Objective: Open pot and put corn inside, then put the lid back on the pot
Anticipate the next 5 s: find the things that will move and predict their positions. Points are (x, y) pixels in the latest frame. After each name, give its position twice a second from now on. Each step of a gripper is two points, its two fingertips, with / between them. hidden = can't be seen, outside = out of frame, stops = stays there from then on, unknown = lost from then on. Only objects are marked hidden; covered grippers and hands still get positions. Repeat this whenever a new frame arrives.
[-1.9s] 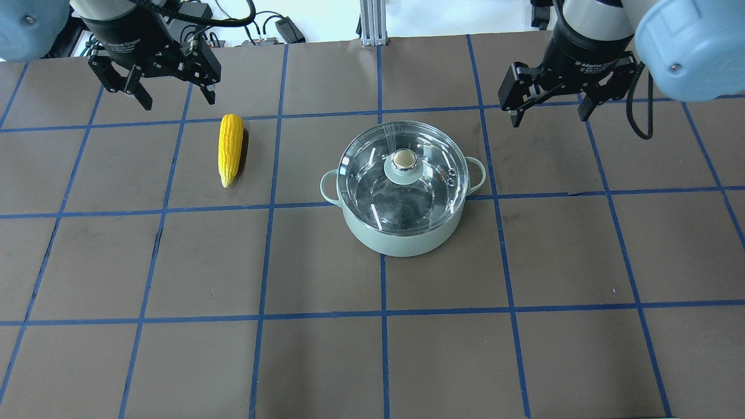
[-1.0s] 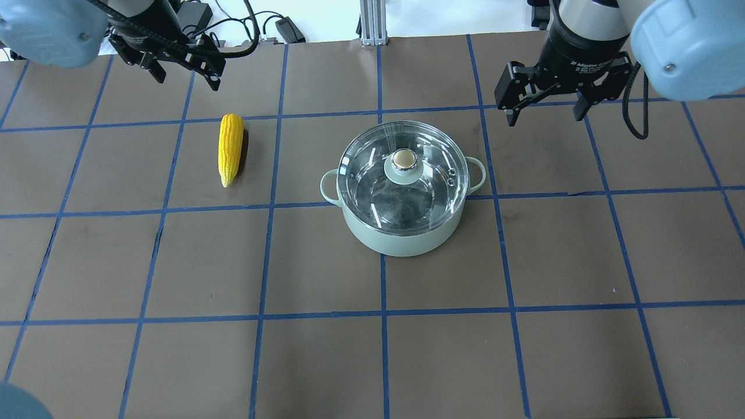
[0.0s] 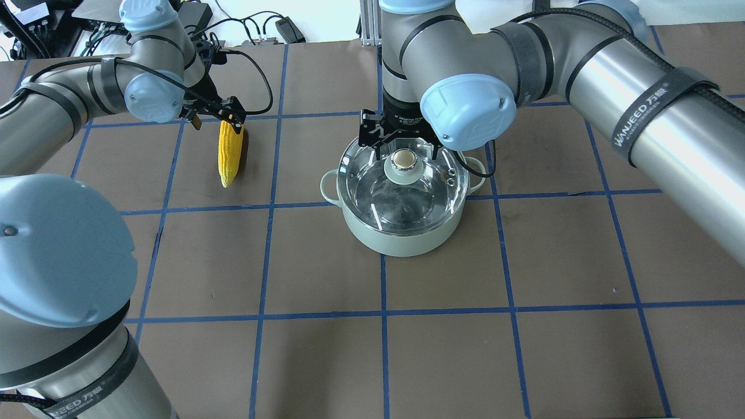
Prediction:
yellow corn cob: (231, 149) (231, 149) (230, 149) (223, 139) (220, 124) (266, 127) (342, 141) (379, 178) (388, 186) (394, 189) (394, 188)
glass pot lid with knob: (403, 177) (403, 177) (403, 177) (405, 173) (415, 161) (466, 147) (543, 132) (554, 134) (554, 134) (549, 136) (525, 139)
robot's left gripper: (200, 128)/(237, 131) (213, 140)/(248, 140) (225, 144)/(243, 144) (217, 130)/(235, 130) (206, 109)/(222, 109) (254, 99)/(271, 99) (335, 120)/(353, 120) (373, 160)/(390, 160) (385, 173)/(401, 173) (375, 170)/(410, 171) (358, 151)/(404, 153)
robot's right gripper: (382, 157)/(433, 157) (379, 162)/(429, 162) (381, 162)/(425, 163) (391, 165)/(417, 165) (394, 152)/(420, 153) (480, 117)/(510, 117) (543, 112)/(573, 110) (548, 114)/(578, 112) (548, 116)/(578, 113) (548, 116)/(578, 114) (540, 117)/(570, 115)

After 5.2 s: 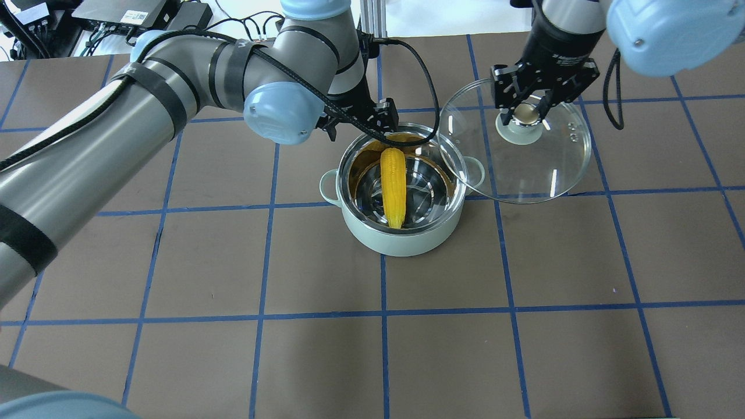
glass pot lid with knob: (514, 141) (434, 148) (408, 162) (402, 173) (404, 174) (404, 171) (403, 173) stops
robot's left gripper: (336, 139)/(381, 140) (269, 115)/(318, 119) (190, 117)/(245, 117) (173, 121)/(229, 121) (161, 121)/(219, 123) stops
robot's right gripper: (507, 122)/(537, 119) (425, 131)/(453, 130) (392, 146)/(418, 144) (392, 159)/(418, 157) (394, 160)/(420, 159) (393, 157)/(419, 156) (392, 160)/(418, 159) (392, 162)/(418, 161) (393, 167)/(419, 166) (394, 167)/(420, 166) (384, 160)/(432, 157)

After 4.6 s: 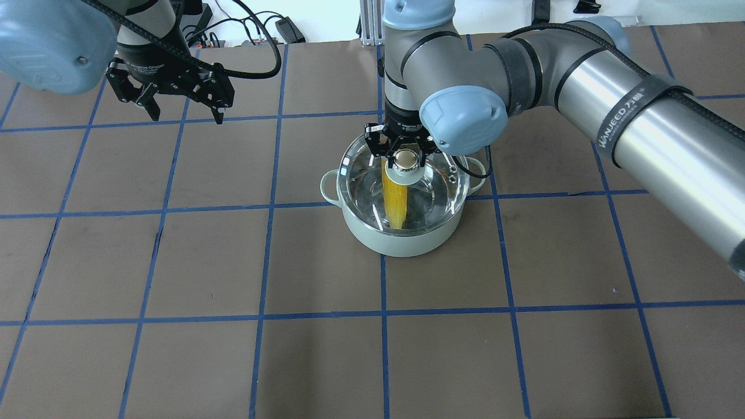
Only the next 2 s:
robot's right gripper: (394, 167)/(421, 165) (384, 156)/(434, 153) (454, 90)/(511, 89) (515, 82)/(580, 83) (516, 106)/(583, 107)

